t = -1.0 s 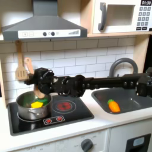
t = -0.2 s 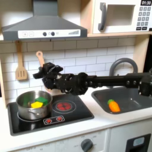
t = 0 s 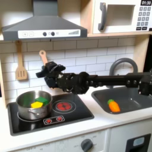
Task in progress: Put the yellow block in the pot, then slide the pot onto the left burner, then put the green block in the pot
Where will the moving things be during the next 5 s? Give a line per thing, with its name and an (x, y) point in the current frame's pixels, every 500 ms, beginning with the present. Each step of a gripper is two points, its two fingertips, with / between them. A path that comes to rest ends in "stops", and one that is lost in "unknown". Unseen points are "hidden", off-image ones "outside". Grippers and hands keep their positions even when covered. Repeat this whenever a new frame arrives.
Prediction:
wooden spoon: (48, 71) (52, 65) (52, 63) (56, 61) (55, 59) (53, 58) stops
gripper: (44, 69)/(48, 68) (48, 64)/(51, 63) (48, 61)/(51, 60) (52, 58)/(55, 57) (53, 57)/(56, 56) (50, 56)/(53, 55) (51, 55)/(54, 54) (51, 55)/(54, 54) (50, 54)/(54, 53) (51, 55)/(54, 54) (51, 59)/(54, 58)

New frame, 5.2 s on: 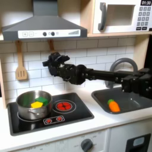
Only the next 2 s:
wooden spoon: (54, 58) (52, 59) (51, 59) (50, 59) (49, 59)
gripper: (51, 59)/(54, 58) (47, 63)/(58, 60) (48, 61)/(59, 57) (50, 60)/(62, 56) (55, 60)/(67, 57)

